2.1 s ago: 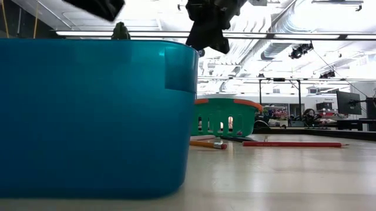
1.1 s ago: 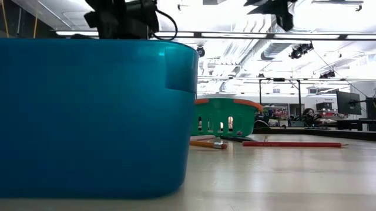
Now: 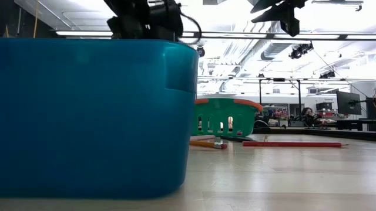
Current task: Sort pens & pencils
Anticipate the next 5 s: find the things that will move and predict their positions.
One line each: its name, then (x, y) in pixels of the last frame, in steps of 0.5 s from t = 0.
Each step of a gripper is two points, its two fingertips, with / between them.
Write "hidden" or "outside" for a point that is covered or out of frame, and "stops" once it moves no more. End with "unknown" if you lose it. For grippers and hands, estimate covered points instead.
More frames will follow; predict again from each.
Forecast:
robot's left gripper: (160, 95)/(155, 95) (155, 104)/(149, 103) (157, 107)/(151, 107) (150, 107)/(143, 106) (154, 108)/(140, 107) (155, 108)/(140, 107) (155, 108)/(140, 108) (154, 114)/(139, 114) (150, 125)/(134, 126) (153, 126)/(138, 127) (147, 129)/(136, 129)

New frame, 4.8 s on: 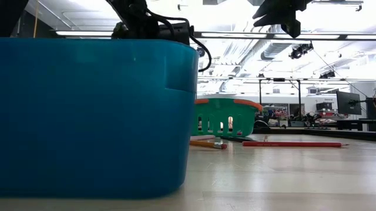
yellow pen: hidden hidden hidden (175, 114) (186, 101) (197, 84) (205, 73) (211, 69) (214, 68) (215, 120) (215, 132)
robot's left gripper: (151, 129)/(136, 129) (143, 132)/(133, 132) (139, 135)/(132, 135) (159, 118)/(154, 118) (178, 92)/(173, 92) (190, 75)/(188, 75) (197, 69)/(196, 69) (206, 65)/(206, 65) (208, 64)/(207, 64) (208, 63)/(208, 63) (191, 66)/(189, 65)
robot's right gripper: (252, 19)/(254, 25) (252, 19)/(254, 25) (252, 19)/(254, 25) (252, 20)/(254, 25) (252, 20)/(254, 25) (252, 10)/(253, 16) (255, 6)/(256, 12) (255, 6)/(256, 13) stops

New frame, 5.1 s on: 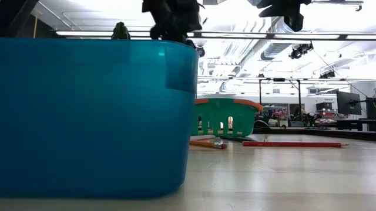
robot's left gripper: (191, 61)/(189, 59) (180, 45)/(178, 42) (162, 49)/(158, 46) (157, 63)/(155, 59) (169, 74)/(169, 70) (187, 89)/(188, 84) (186, 96)/(190, 93) (188, 110)/(193, 107) (191, 96)/(195, 94) (188, 95)/(194, 92) (201, 106)/(206, 104)
robot's right gripper: (257, 9)/(258, 15) (257, 9)/(258, 15) (257, 11)/(258, 17) (248, 19)/(249, 25) (240, 23)/(241, 29) (241, 21)/(241, 27) (246, 25)/(248, 30) (259, 19)/(260, 25) (261, 20)/(261, 25) stops

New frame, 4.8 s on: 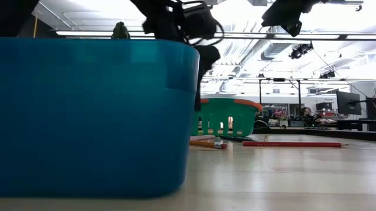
pink pen: (193, 138) (193, 138) (193, 138) (193, 138) (193, 138) (193, 138) (193, 138) (195, 138) (198, 138) (205, 127) (215, 110)
robot's left gripper: (193, 102)/(197, 100) (202, 102)/(207, 101) (198, 105)/(203, 103) (193, 115)/(198, 114) (191, 121)/(196, 120) (190, 122)/(195, 121) (187, 127)/(193, 126) (187, 132)/(192, 131) (186, 132)/(187, 132) (193, 126)/(194, 126) (209, 105)/(209, 105)

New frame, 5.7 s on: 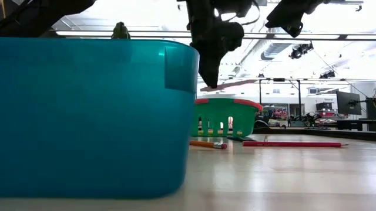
pink pen: (228, 85) (217, 86) (211, 88) (209, 90) hidden hidden hidden hidden hidden hidden hidden
robot's left gripper: (212, 78)/(213, 78) (205, 79)/(206, 79) (201, 82)/(202, 82) (199, 84)/(200, 84) (198, 84)/(199, 84) (199, 79)/(201, 79) (204, 25)/(206, 24) outside outside outside outside
robot's right gripper: (267, 21)/(266, 27) (268, 20)/(267, 25) (268, 20)/(267, 25) (267, 21)/(266, 26) (267, 21)/(266, 26) (267, 21)/(266, 26) (259, 9)/(259, 16) outside/(237, 6) (228, 10)/(228, 18) outside/(208, 1) outside/(207, 3)

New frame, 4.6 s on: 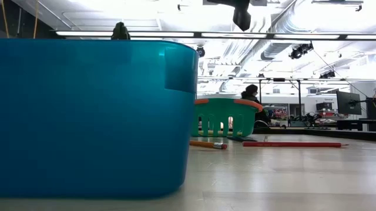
robot's left gripper: outside outside outside outside outside outside (69, 7)/(67, 3) (70, 4)/(67, 0) outside stops
robot's right gripper: outside outside/(207, 3) outside/(208, 0) outside/(209, 1) outside/(216, 8) (249, 34)/(249, 42) (265, 85)/(265, 89) (277, 112)/(276, 113) (289, 115)/(286, 117) (300, 137)/(296, 138) (293, 142)/(290, 142)

